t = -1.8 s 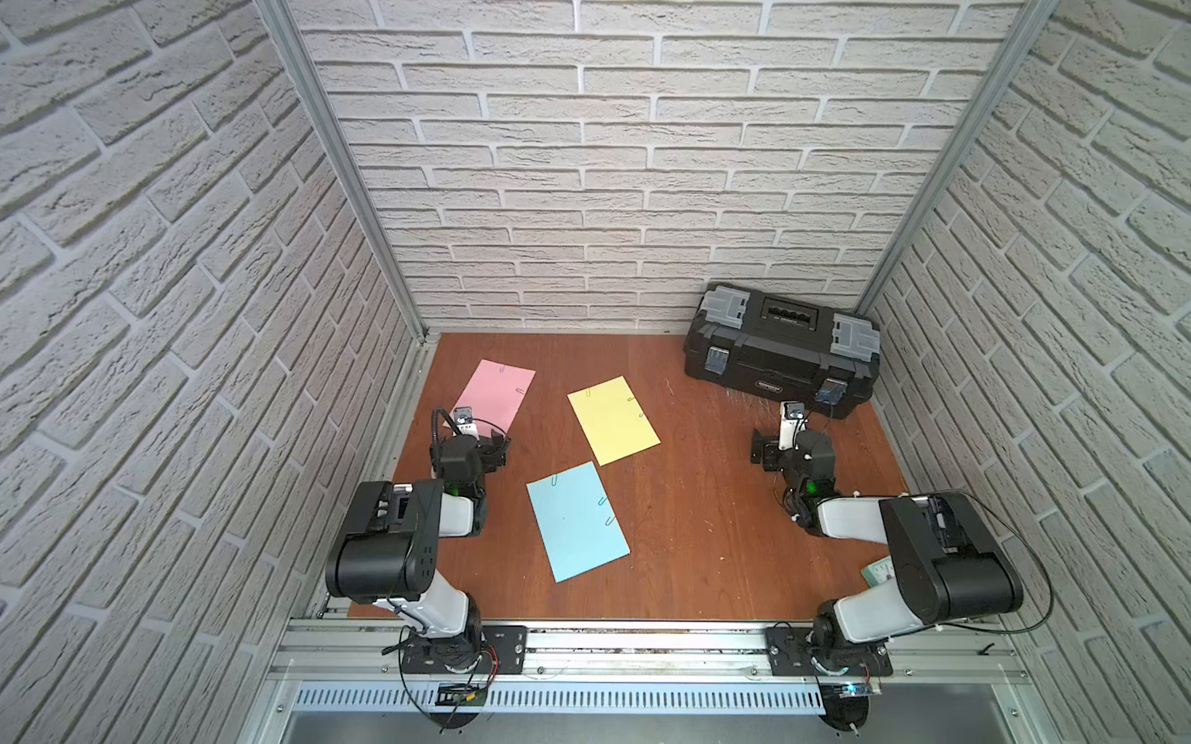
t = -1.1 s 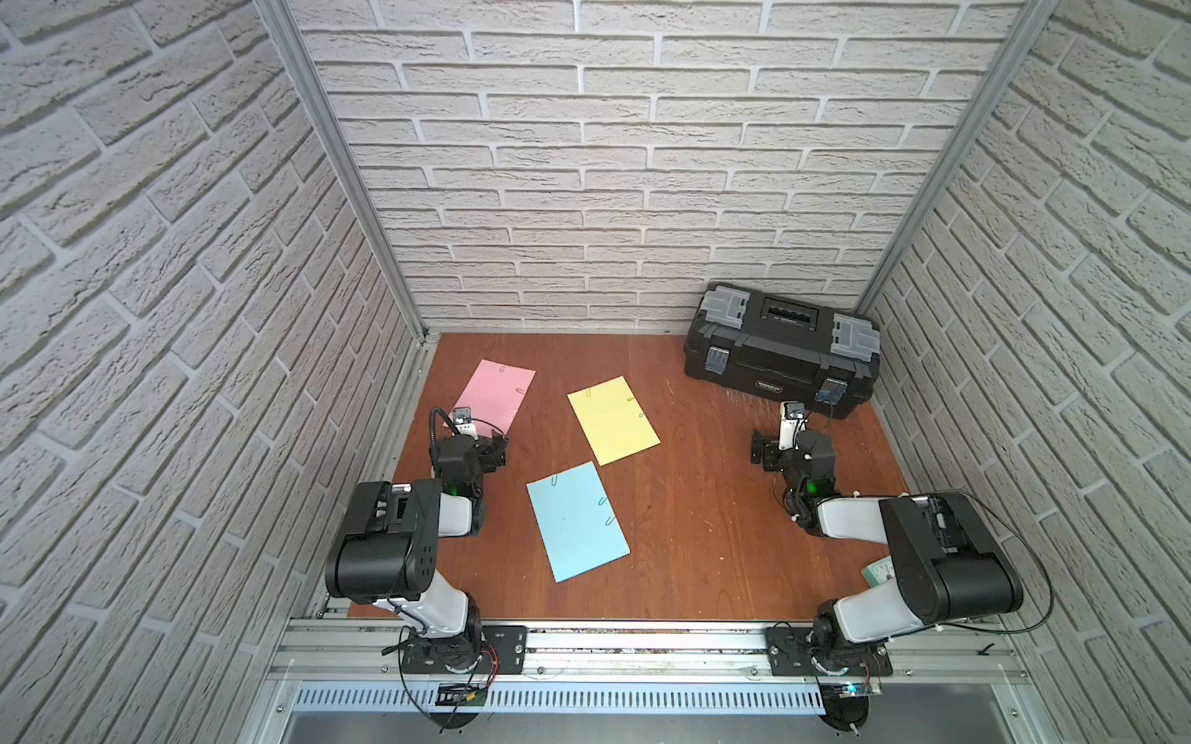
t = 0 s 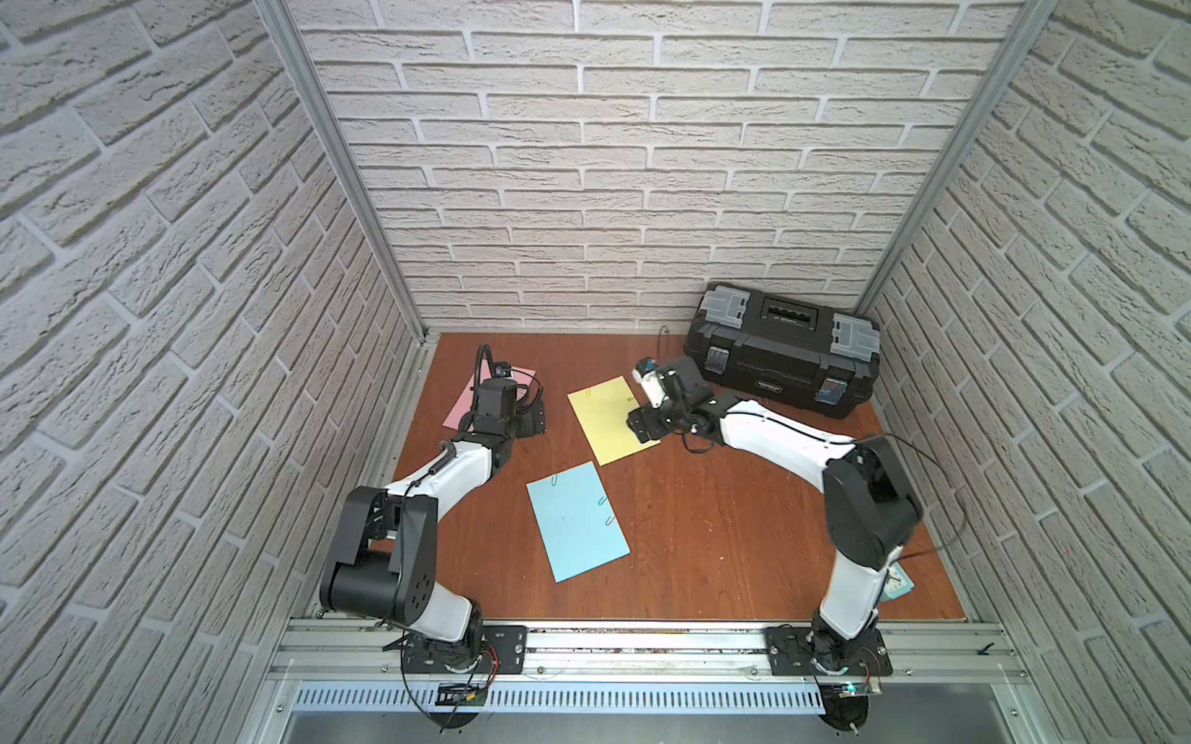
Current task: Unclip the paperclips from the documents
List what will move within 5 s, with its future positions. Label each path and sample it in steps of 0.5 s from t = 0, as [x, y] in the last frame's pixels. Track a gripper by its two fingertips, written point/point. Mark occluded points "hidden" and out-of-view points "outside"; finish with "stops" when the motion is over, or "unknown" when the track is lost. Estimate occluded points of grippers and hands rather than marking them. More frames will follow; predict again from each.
yellow paper sheet: [612, 418] [612, 418] [650, 466] [672, 495] [671, 495] [668, 493] [665, 493] stops
first paperclip: [594, 391] [594, 391] [631, 431] [654, 456] [658, 455] [664, 453] stops
second paperclip: [629, 398] hidden hidden hidden [693, 471] [696, 473] [696, 474] [694, 474] [692, 472] [688, 471] [683, 470]
robot's left gripper: [492, 410]/[534, 407] [510, 417]/[550, 409] [532, 410]/[572, 404] [568, 422]/[607, 421] [597, 449]/[635, 450] [614, 466]/[651, 468] [617, 471]/[651, 471] [630, 459]/[656, 459] stops
robot's right gripper: [631, 420]/[662, 405] [605, 437]/[628, 426] [642, 467]/[659, 459] [664, 504]/[688, 497] [697, 519]/[725, 520] [686, 526]/[712, 528] [679, 514]/[704, 517] [685, 478]/[708, 483] [678, 463]/[699, 467] [671, 460]/[692, 464] [665, 459]/[687, 463]

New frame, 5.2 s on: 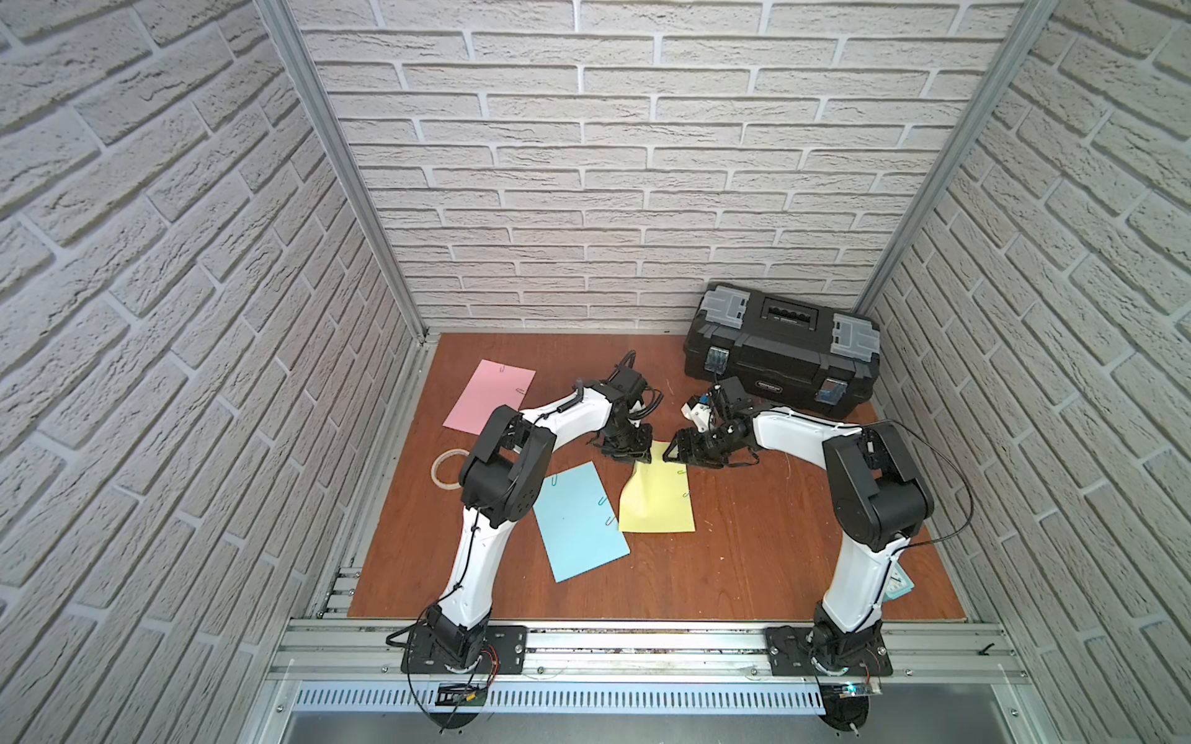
yellow paper sheet: [657, 489] [659, 480] [663, 467] [662, 469] [660, 466] [665, 447] [667, 434] [661, 427] [662, 432] [661, 436] [649, 439]
first paperclip: [666, 446] [666, 435] [668, 418] [668, 419] [664, 417] [657, 401] [658, 388] [666, 375] [667, 381] [668, 386] [666, 397]
second paperclip: [681, 469] [677, 459] [685, 446] [688, 447] [687, 445] [691, 430] [692, 416] [698, 408] [697, 413] [696, 420] [680, 427]
robot's left gripper: [640, 462]/[651, 462] [643, 451]/[650, 451] [647, 438]/[654, 438] [646, 441]/[653, 441] [615, 440]/[642, 438] [614, 426]/[640, 425] [628, 405]/[650, 408] [644, 404]/[653, 406] [650, 396]/[652, 397] [651, 400]/[652, 400] [648, 414]/[648, 414]
robot's right gripper: [665, 458]/[686, 463] [681, 455]/[703, 460] [672, 438]/[691, 442] [667, 428]/[671, 429] [670, 429]/[670, 429] [671, 412]/[672, 412] [671, 399]/[671, 399] [682, 386]/[683, 386] [682, 391]/[682, 392] [678, 396]/[679, 397] [686, 402]/[698, 402]

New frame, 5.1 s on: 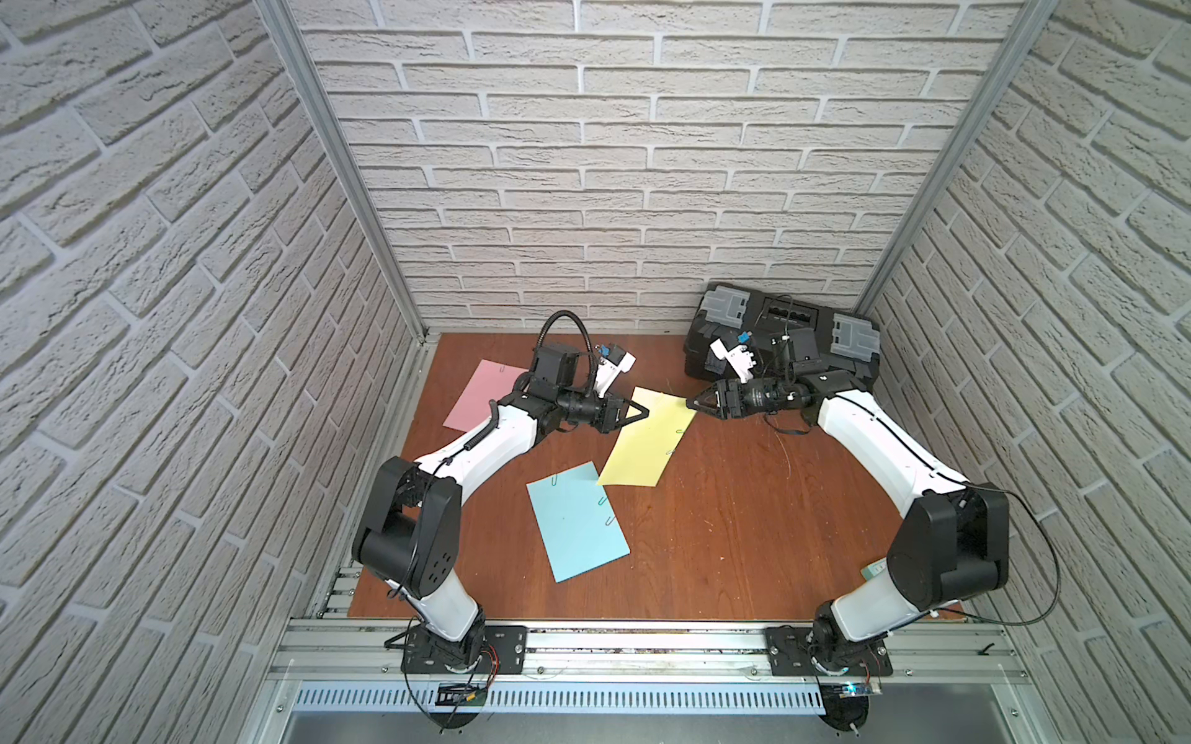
yellow paper sheet: [648, 439] [642, 454] stops
first paperclip: [666, 398] [668, 413] [666, 421] [665, 423] [664, 424] [664, 424] [664, 424] [665, 422] [667, 418] [676, 417] [718, 435]
second paperclip: [677, 428] [674, 445] [678, 454] [680, 456] [682, 458] [683, 460] [685, 461] [684, 460] [677, 465] [674, 465] [676, 453]
robot's left gripper: [648, 414]/[648, 414] [647, 427]/[647, 427] [649, 437]/[649, 437] stops
robot's right gripper: [687, 403]/[699, 401] [672, 411]/[677, 398] [661, 420]/[662, 412] [662, 424]/[662, 419] [662, 426]/[662, 425] [664, 424]/[664, 423] [664, 423]/[664, 422] [665, 422]/[665, 422] [668, 417]/[668, 416] [676, 415]/[676, 415] [726, 434]/[726, 434]

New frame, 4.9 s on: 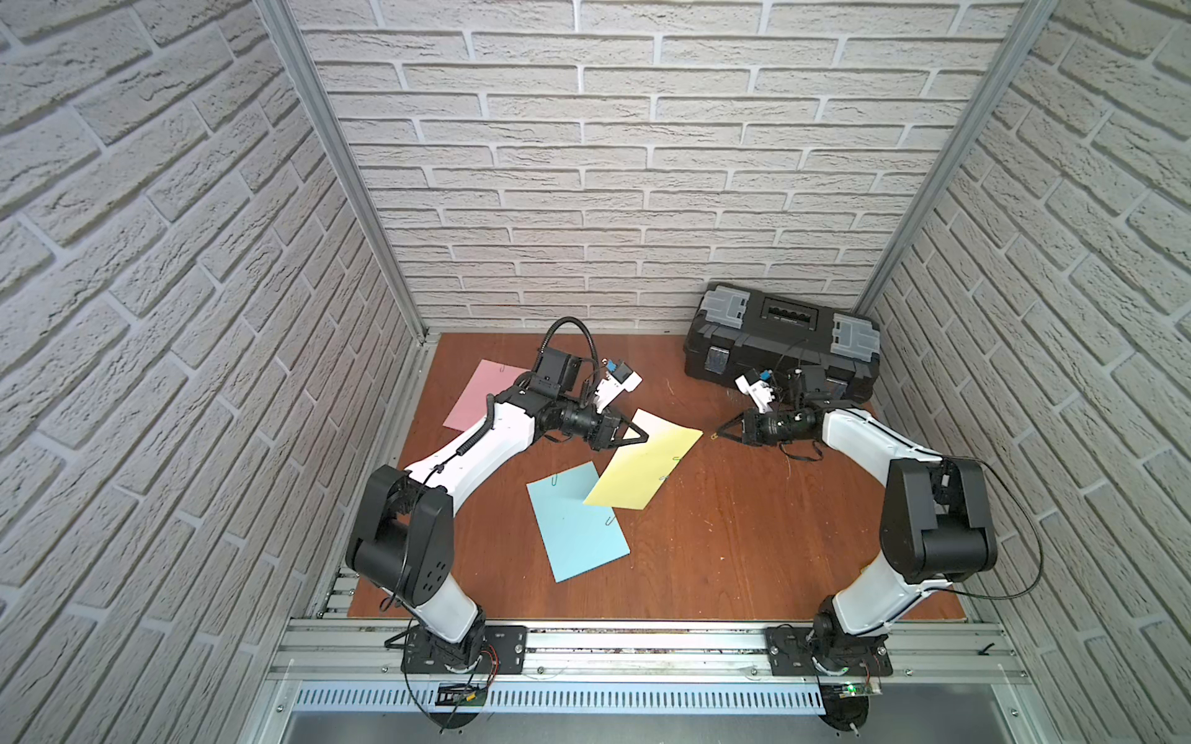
yellow paper sheet: [642, 461] [649, 448] [649, 440] [649, 434] [648, 431] [646, 427] [648, 424] [650, 424] [655, 428] stops
first paperclip: [715, 433] [742, 446] [744, 450] [744, 454] [742, 458] stops
second paperclip: [676, 456] [681, 439] [680, 427] [678, 419] [676, 415] [674, 411] [676, 408] [679, 407] [688, 412] [693, 419] [696, 422]
robot's left gripper: [646, 438]/[646, 438] [650, 426]/[650, 426] [649, 418]/[650, 418] [645, 406]/[645, 406] [642, 402]/[642, 402] [642, 401]/[642, 402] [641, 401]/[641, 401] [645, 395]/[646, 395] [652, 399]/[652, 399] stops
robot's right gripper: [718, 431]/[718, 431] [744, 443]/[745, 444] [746, 450]/[756, 456] [745, 441]/[760, 448] [741, 453]/[758, 460] [739, 463]/[759, 465] [735, 465]/[755, 466] [702, 443]/[714, 443] [692, 417]/[698, 413] [690, 402]/[691, 396] [691, 406]/[691, 406]

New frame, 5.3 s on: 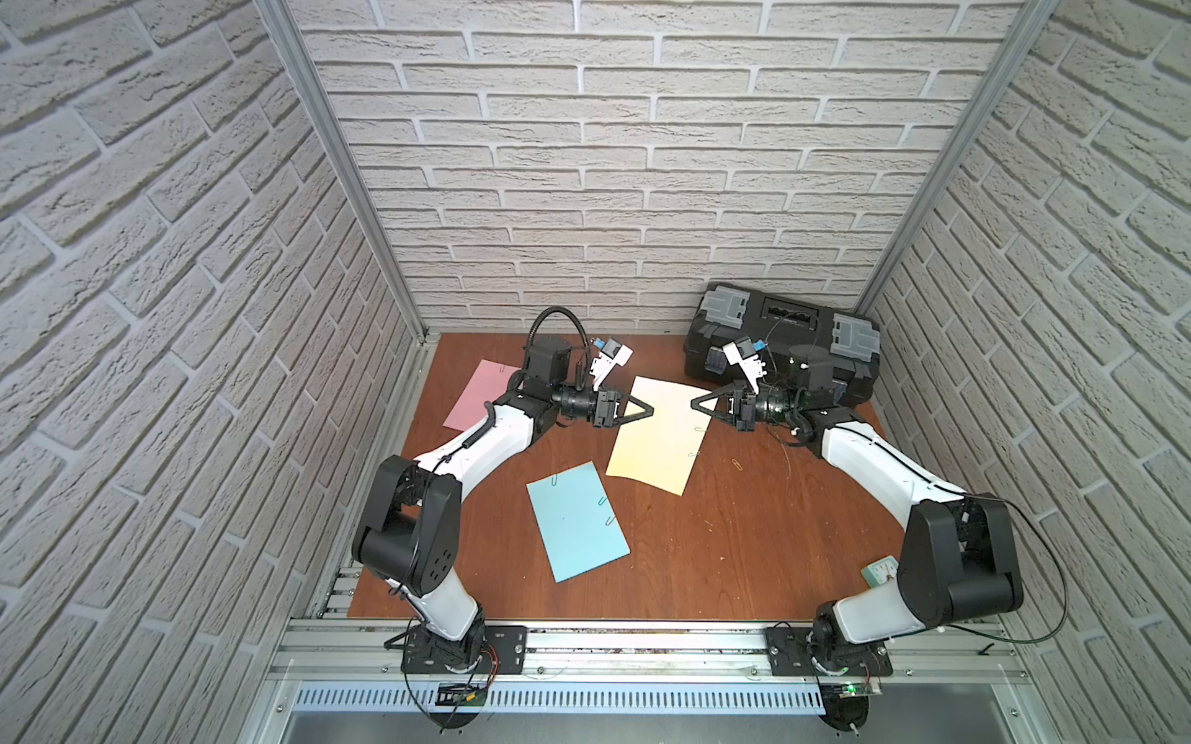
yellow paper sheet: [661, 435] [661, 432] [658, 421] [657, 421] [657, 427] [657, 429] [657, 432] [650, 427] [644, 423] stops
second paperclip: [698, 424] [698, 419] [696, 413] [696, 413] [694, 413] [694, 414] [694, 417] [696, 418] [699, 422] [708, 448] [720, 480]
robot's right gripper: [692, 404]/[692, 404] [691, 403]/[691, 403] [691, 412]/[692, 408] [692, 414]/[692, 411] [693, 412]/[693, 411] [693, 413]/[693, 413] [693, 416]/[693, 416] [695, 417]/[695, 417] [700, 417]/[700, 416] [708, 448]/[709, 448] [726, 485]/[726, 485]

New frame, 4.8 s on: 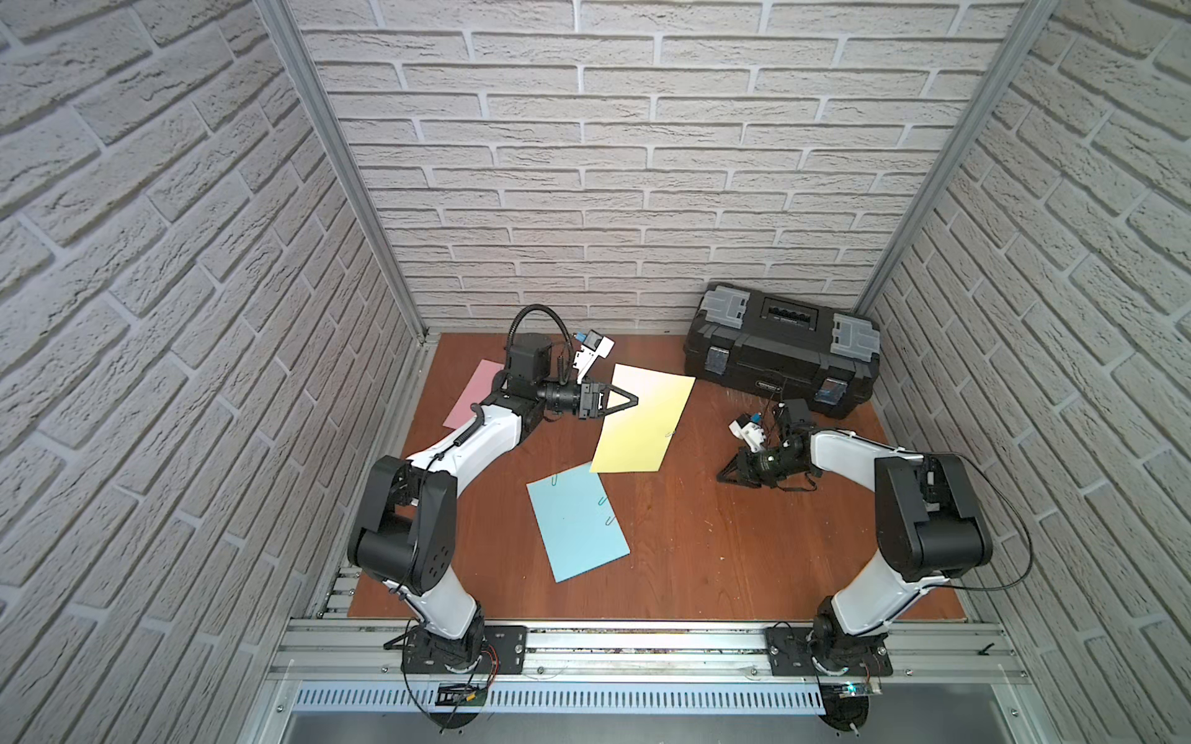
robot's right gripper: [719, 478]/[719, 478] [727, 481]/[735, 484] [732, 482]/[744, 485] [704, 436]/[718, 435] [686, 420]/[694, 414] [676, 407]/[677, 403] [676, 405]/[676, 405] [678, 394]/[678, 394] [677, 402]/[678, 398] [678, 428]/[679, 424] [683, 427]/[684, 424]

